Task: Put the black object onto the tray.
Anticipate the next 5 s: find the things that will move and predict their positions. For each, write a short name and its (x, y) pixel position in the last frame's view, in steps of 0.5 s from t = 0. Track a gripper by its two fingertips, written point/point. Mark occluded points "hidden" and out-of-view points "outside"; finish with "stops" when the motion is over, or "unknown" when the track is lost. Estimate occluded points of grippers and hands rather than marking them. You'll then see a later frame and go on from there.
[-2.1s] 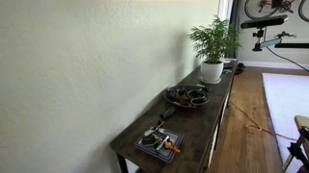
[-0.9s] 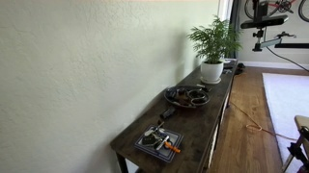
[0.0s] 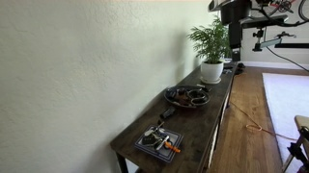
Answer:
gripper: (237, 57)/(236, 61) (237, 58)/(236, 61) (226, 70)/(221, 76) (215, 83)/(206, 90) (214, 86)/(202, 93) (214, 87)/(202, 95) (207, 93)/(192, 99) (199, 97)/(183, 102) (193, 98)/(175, 103) (193, 99)/(176, 104) (189, 104)/(172, 108)

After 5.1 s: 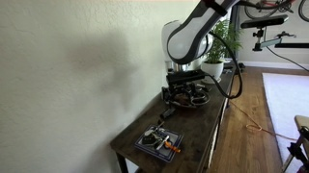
gripper: (189, 104)/(171, 108) (186, 105)/(168, 107) (184, 109)/(167, 108) (182, 109)/(165, 107) (178, 110)/(163, 107) (175, 111)/(164, 108) (172, 111)/(166, 110) (171, 110)/(166, 108) (175, 115)/(163, 112) (173, 115)/(164, 113) (172, 115)/(165, 114)

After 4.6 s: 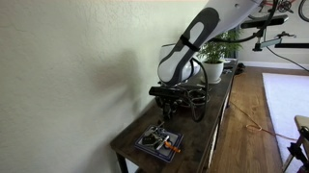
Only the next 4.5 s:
small black cylindrical object: (168, 114) (168, 114) (169, 106) (171, 98) (173, 90) (175, 91) (177, 93) stops
gripper: (172, 115)/(165, 114) (171, 115)/(165, 114) (168, 112)/(161, 110) (169, 104)/(162, 103) (176, 93)/(169, 92) (179, 92)/(173, 90) (180, 97)/(174, 96) (182, 97)/(176, 96) (182, 97)/(174, 94) (181, 93)/(167, 89)

